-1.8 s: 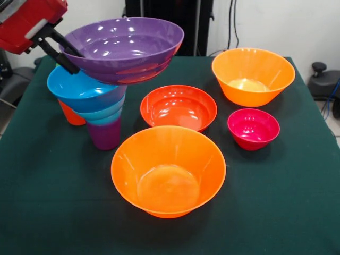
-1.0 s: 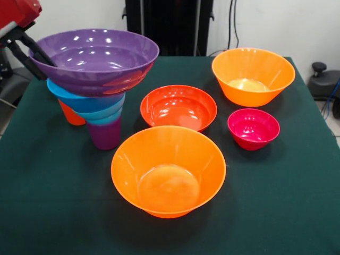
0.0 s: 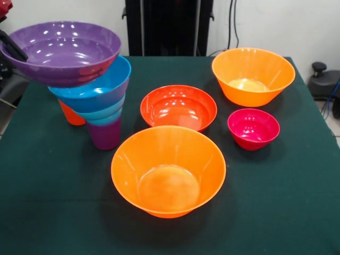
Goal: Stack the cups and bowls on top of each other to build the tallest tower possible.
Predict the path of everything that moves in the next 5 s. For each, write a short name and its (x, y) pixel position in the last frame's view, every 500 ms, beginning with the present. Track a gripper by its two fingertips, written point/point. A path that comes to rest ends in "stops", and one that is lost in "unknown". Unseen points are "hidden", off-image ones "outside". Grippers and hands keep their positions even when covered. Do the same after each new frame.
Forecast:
purple bowl: (61, 54) (55, 38) (66, 32) (76, 34) (76, 40) (76, 44) (81, 49) (84, 52) (89, 60) (92, 67) (91, 67)
gripper: (23, 64)/(23, 64) (19, 48)/(19, 48) (32, 42)/(32, 42) (44, 46)/(44, 46) (43, 50)/(43, 50) (42, 52)/(42, 52) (44, 56)/(44, 56) (54, 64)/(54, 64) (60, 69)/(60, 69) (59, 77)/(59, 77) (59, 77)/(59, 77)

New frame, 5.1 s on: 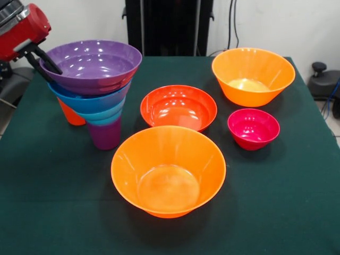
purple bowl: (91, 67) (91, 67) (82, 70) (84, 70) (85, 70) (85, 70) (84, 70) (83, 71) (84, 71) (87, 71) (91, 71)
gripper: (59, 77)/(59, 77) (59, 78)/(59, 78) (66, 73)/(51, 82) (70, 73)/(52, 84) (70, 73)/(53, 84) (70, 73)/(52, 84) (69, 72)/(51, 83) (67, 71)/(49, 82) (64, 67)/(45, 78) (67, 66)/(48, 77) (73, 63)/(53, 75)

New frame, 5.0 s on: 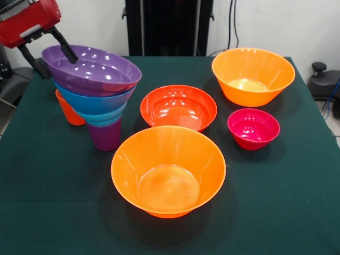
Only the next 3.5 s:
gripper: (74, 63)/(54, 74) (81, 62)/(60, 74) (80, 64)/(58, 76) (61, 70)/(38, 81) (41, 73)/(17, 83) (25, 69)/(0, 79) (18, 72)/outside (26, 63)/outside

